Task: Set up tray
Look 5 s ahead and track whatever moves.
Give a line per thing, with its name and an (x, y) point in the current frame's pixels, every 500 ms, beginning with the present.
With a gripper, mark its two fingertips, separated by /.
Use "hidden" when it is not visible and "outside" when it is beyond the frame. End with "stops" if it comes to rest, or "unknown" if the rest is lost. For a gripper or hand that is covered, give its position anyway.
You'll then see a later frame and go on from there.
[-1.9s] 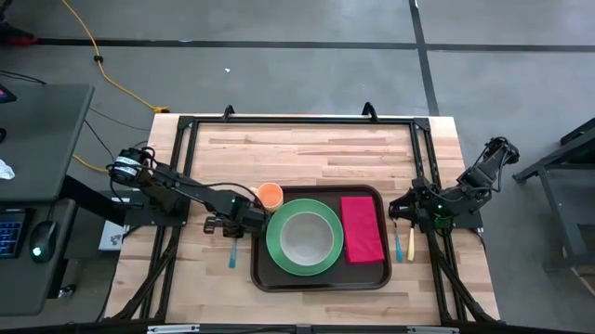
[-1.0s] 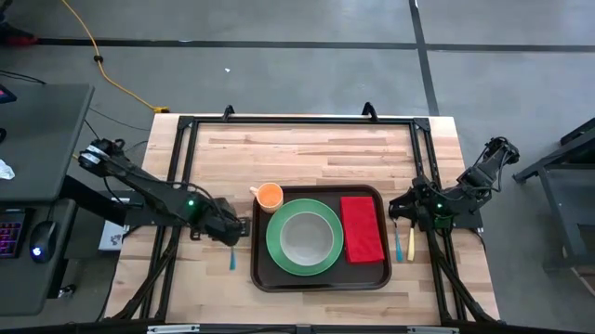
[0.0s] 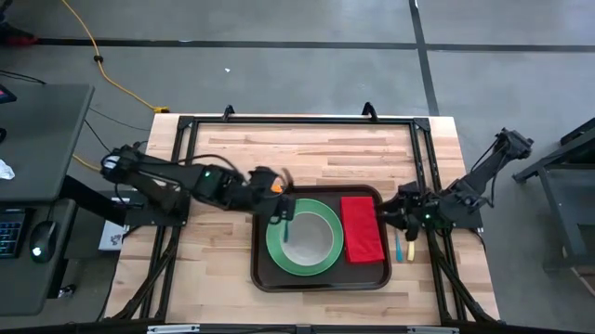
fork with blue handle: (286, 206) (315, 197) (321, 187) (324, 184) (324, 184) (326, 183) (326, 184) (328, 185) (331, 188) (333, 189) (334, 191)
robot's left gripper: (287, 205)/(287, 205) (315, 195)/(315, 195) (321, 185)/(321, 185) (324, 182)/(324, 182) (325, 183)/(325, 183) (327, 182)/(327, 182) (327, 182)/(327, 182) (327, 182)/(328, 183) (330, 184)/(332, 185) stops
robot's right gripper: (375, 217)/(374, 209) (363, 224)/(361, 215) (348, 213)/(347, 204) (324, 206)/(328, 195) (318, 197)/(324, 188) (318, 192)/(324, 184) (320, 188)/(321, 187) (321, 187)/(321, 187) (323, 185)/(323, 185) stops

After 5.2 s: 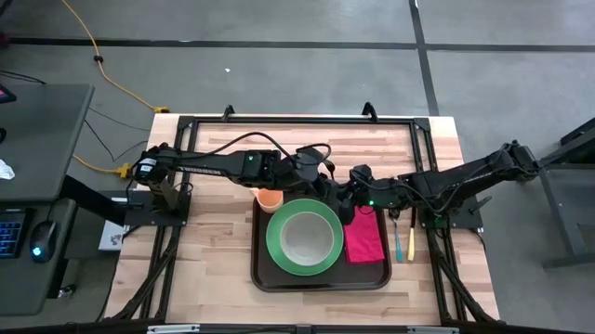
fork with blue handle: (335, 191) (344, 187) (352, 187) (360, 195) (365, 208) (365, 212) (362, 218) (359, 227) stops
robot's left gripper: (334, 188)/(335, 189) (334, 194)/(335, 195) (333, 191)/(334, 192) (317, 195)/(318, 196) (284, 196)/(285, 198) (257, 184)/(259, 186) (245, 177)/(246, 178) (234, 181)/(235, 182) (233, 184)/(234, 186) stops
robot's right gripper: (327, 184)/(327, 184) (331, 182)/(331, 182) (339, 181)/(339, 181) (352, 191)/(352, 191) (356, 203)/(356, 203) (355, 205)/(355, 205) (354, 208)/(354, 208) (350, 217)/(350, 217) stops

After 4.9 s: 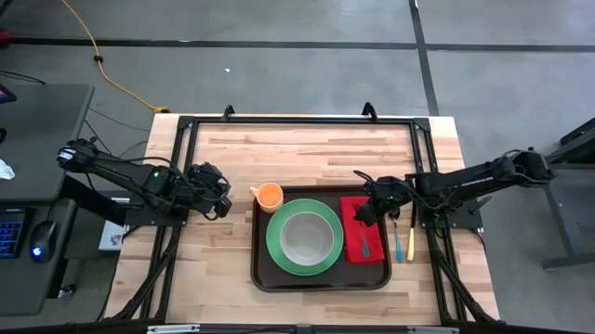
robot's right gripper: (353, 219)/(353, 219) (352, 217)/(352, 217) (350, 217)/(350, 217) (353, 215)/(353, 215) (353, 216)/(353, 216) (353, 213)/(353, 213) (357, 214)/(357, 214) (360, 216)/(360, 216) (360, 217)/(363, 217) (359, 220)/(363, 220) (363, 226)/(366, 226)

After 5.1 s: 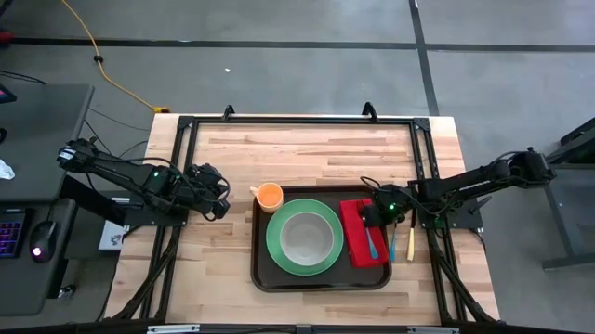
robot's right gripper: (363, 227)/(366, 226) (363, 228)/(367, 228) (362, 228)/(366, 228) (365, 234)/(369, 234) (364, 237)/(368, 237) (366, 237)/(369, 237) (367, 239)/(371, 240) (366, 240)/(370, 240) (366, 242)/(369, 242) (360, 246)/(364, 247) (360, 247)/(364, 248)

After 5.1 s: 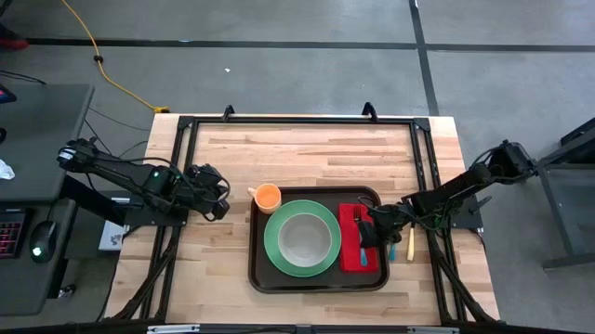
robot's left gripper: (227, 188)/(228, 190) (227, 188)/(228, 190) (225, 189)/(226, 191) (217, 183)/(218, 185) (210, 178)/(211, 179) (209, 179)/(210, 180) (209, 179)/(210, 180) (209, 185)/(210, 186) stops
robot's right gripper: (361, 248)/(364, 248) (361, 243)/(365, 244) (361, 244)/(364, 244) (367, 236)/(370, 236) (371, 216)/(373, 216) (380, 194)/(380, 193) (386, 176)/(385, 174) (392, 165)/(392, 161) (386, 174)/(388, 170) (392, 192)/(396, 188) (399, 215)/(404, 213)

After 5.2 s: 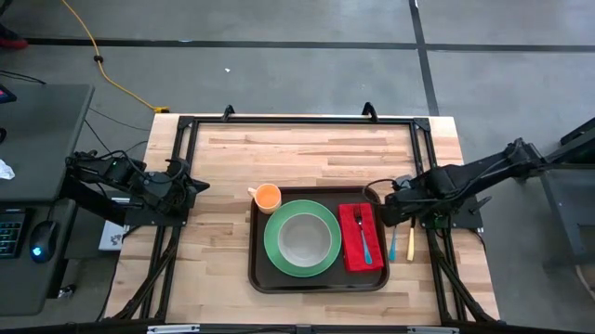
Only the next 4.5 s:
robot's right gripper: (398, 216)/(403, 214) (397, 218)/(403, 217) (390, 231)/(396, 230) (390, 231)/(398, 231) (390, 229)/(399, 228) (390, 230)/(398, 229) (394, 230)/(395, 230) (394, 229)/(394, 229) (391, 222)/(391, 222) (391, 219)/(391, 219)

